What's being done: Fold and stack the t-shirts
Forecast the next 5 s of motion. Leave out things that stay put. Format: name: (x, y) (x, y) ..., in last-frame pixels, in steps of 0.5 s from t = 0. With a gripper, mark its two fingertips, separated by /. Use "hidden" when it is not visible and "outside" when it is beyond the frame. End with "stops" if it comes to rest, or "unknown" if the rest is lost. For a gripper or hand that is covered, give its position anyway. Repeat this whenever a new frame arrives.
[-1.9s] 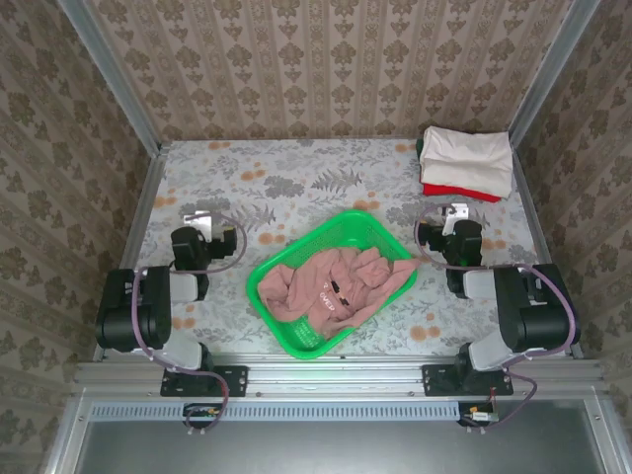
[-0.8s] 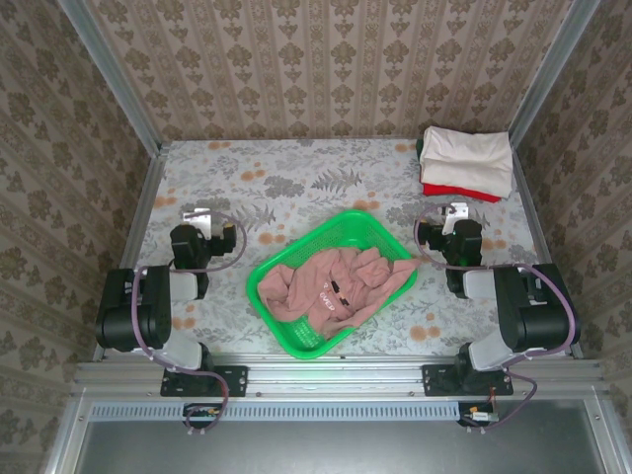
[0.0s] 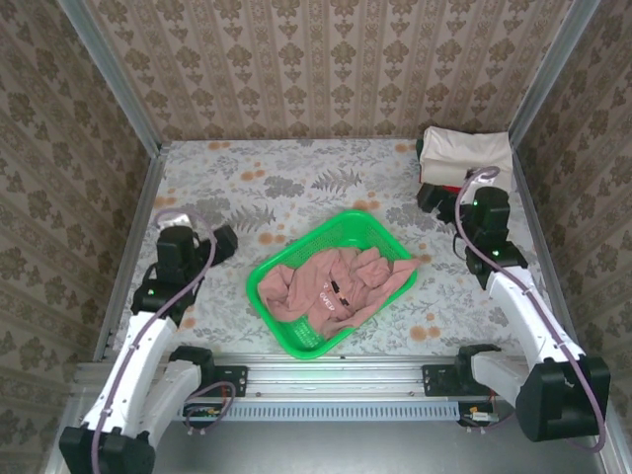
green plastic basket: (331, 283) (331, 283) (331, 283) (311, 265) (287, 213) (287, 213) (287, 213) (207, 212) (182, 191) (176, 181) (171, 172)
pink printed t-shirt: (334, 287) (334, 287) (334, 287) (314, 270) (290, 219) (290, 219) (290, 219) (218, 213) (196, 190) (186, 183) (178, 178)
robot's left gripper: (192, 245)/(225, 230) (244, 296)/(271, 292) (251, 299)/(267, 295) (229, 275)/(253, 267) (227, 241)/(266, 247) (284, 259)/(310, 281) (268, 241)/(287, 257) (242, 235)/(248, 236) (224, 192)/(228, 192) (210, 179)/(214, 180) (203, 174)/(219, 178)
robot's right gripper: (425, 185)/(457, 194) (388, 228)/(419, 230) (380, 245)/(411, 245) (363, 225)/(372, 224) (334, 170)/(362, 167) (400, 234)/(436, 237) (409, 244)/(443, 250) (410, 242)/(444, 249) (414, 242)/(448, 251) stops

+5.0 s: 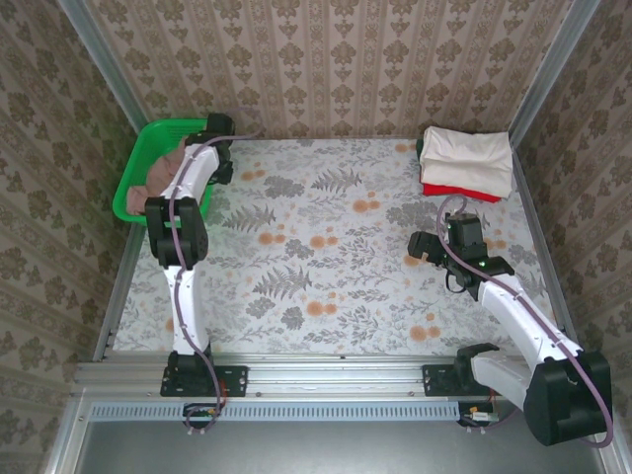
pink printed t-shirt: (178, 178) (178, 178) (179, 176) (190, 164) (200, 152) (286, 147) (312, 199) (296, 259) (298, 254) (303, 249) (311, 243)
robot's left gripper: (203, 174)/(218, 178) (183, 152)/(208, 150) (208, 169)/(220, 167) (211, 165)/(212, 165) (187, 124)/(188, 124) (223, 42)/(224, 42) (227, 177)/(256, 175) (218, 224)/(251, 221) (264, 226)/(275, 226) (240, 222)/(241, 222) (223, 255)/(238, 250)
robot's right gripper: (417, 241)/(450, 250) (416, 240)/(449, 249) (415, 243)/(448, 252) (415, 243)/(448, 252) (413, 242)/(446, 251) (409, 227)/(439, 233) (390, 245)/(419, 249) (342, 308)/(363, 299) (339, 300)/(345, 297) (378, 222)/(383, 221) (352, 256)/(371, 250)

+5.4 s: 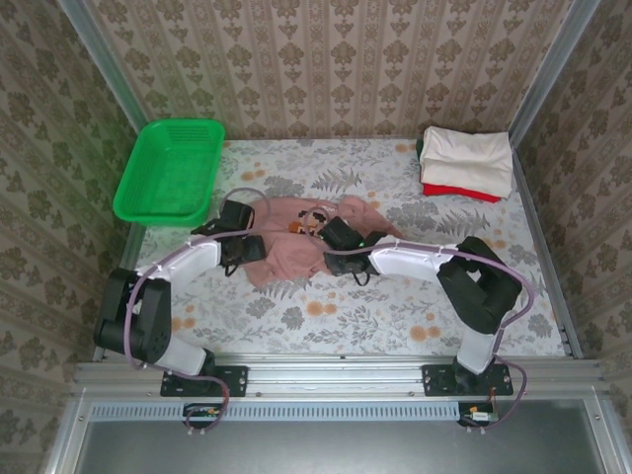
pink printed t-shirt: (317, 238) (317, 238) (314, 238) (298, 248) (293, 249) (285, 248) (278, 247) (278, 247) (278, 247) (278, 247) (289, 190)
robot's left gripper: (236, 255)/(257, 251) (245, 265)/(254, 263) (240, 242)/(240, 242) (192, 239)/(214, 231) (274, 247)/(298, 251) (337, 251)/(344, 255) (267, 266)/(271, 267) (242, 258)/(244, 258) (225, 245)/(228, 244) (210, 225)/(213, 224) (208, 206)/(211, 205)
robot's right gripper: (334, 261)/(342, 258) (352, 253)/(370, 250) (362, 261)/(376, 260) (339, 261)/(340, 261) (378, 243)/(393, 245) (418, 244)/(431, 250) (362, 245)/(374, 247) (354, 256)/(355, 256) (407, 216)/(415, 217) (370, 252)/(390, 249) (379, 250)/(384, 250)

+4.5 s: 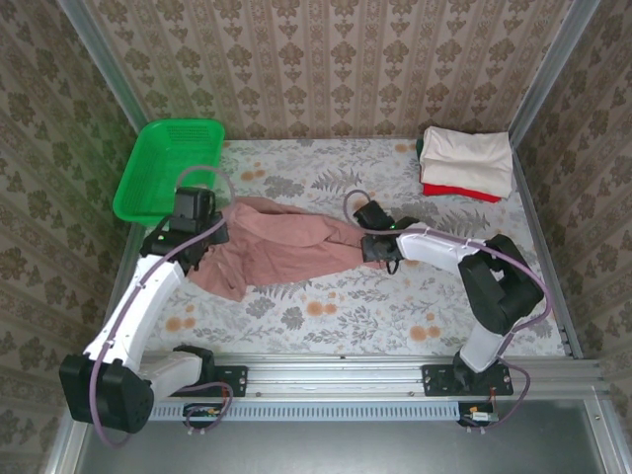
pink printed t-shirt: (278, 247) (289, 190) (300, 133) (313, 138) (328, 217) stops
robot's left gripper: (210, 225)/(212, 224) (208, 206)/(211, 205) (205, 88)/(207, 88) (200, 175)/(221, 177) (210, 241)/(238, 236) (224, 214)/(241, 210) (238, 224)/(240, 224) (243, 210)/(243, 210) (229, 226)/(240, 225) (250, 213)/(265, 214) (253, 215)/(271, 218)
robot's right gripper: (371, 251)/(390, 249) (379, 250)/(384, 250) (413, 93)/(414, 93) (422, 186)/(423, 186) (415, 260)/(432, 264) (386, 257)/(404, 258) stops

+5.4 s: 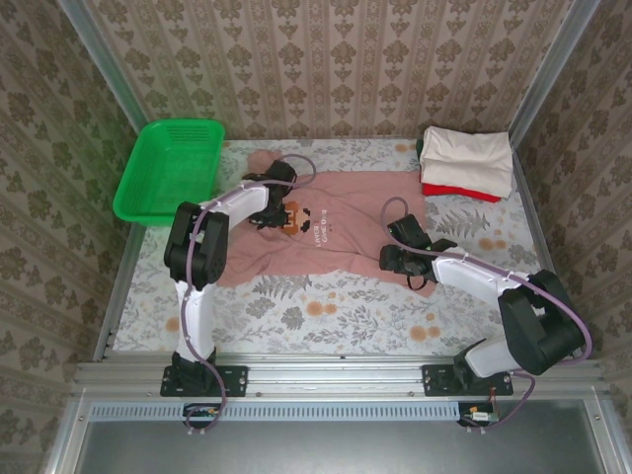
pink printed t-shirt: (326, 221) (326, 221) (325, 224) (322, 231) (320, 239) (320, 240) (320, 240) (320, 240) (323, 237) (319, 174) (311, 129)
robot's left gripper: (261, 220)/(267, 221) (258, 210)/(259, 210) (266, 225)/(267, 225) (242, 300)/(243, 300) (220, 284)/(258, 279) (242, 280)/(269, 280) (267, 291)/(287, 293) (280, 295)/(288, 295) (259, 270)/(259, 270) (200, 141)/(200, 141) (169, 30)/(170, 30)
robot's right gripper: (387, 258)/(405, 260) (387, 260)/(404, 262) (397, 261)/(417, 264) (409, 269)/(432, 276) (423, 281)/(424, 282) (431, 270)/(432, 270) (431, 274)/(431, 274) (431, 276)/(431, 276) (433, 273)/(434, 273) (416, 176)/(417, 177) (446, 80)/(447, 81)

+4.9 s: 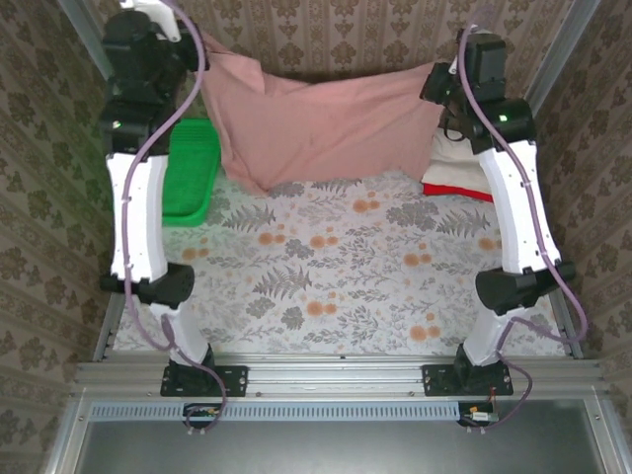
pink printed t-shirt: (316, 124) (306, 162) (321, 222) (324, 237) (324, 239) (323, 241) (320, 244) stops
robot's left gripper: (184, 21)/(185, 21) (187, 168)/(188, 168) (208, 271)/(209, 271) (199, 281)/(223, 272) (254, 218)/(275, 215) (231, 231)/(247, 226) (252, 218)/(271, 215) (236, 236)/(256, 232) (258, 158)/(277, 153) (270, 176)/(276, 174) (262, 136)/(262, 136)
robot's right gripper: (439, 75)/(440, 75) (425, 187)/(426, 188) (437, 270)/(438, 271) (426, 256)/(442, 261) (395, 276)/(411, 280) (401, 289)/(420, 295) (393, 274)/(414, 279) (387, 273)/(408, 278) stops

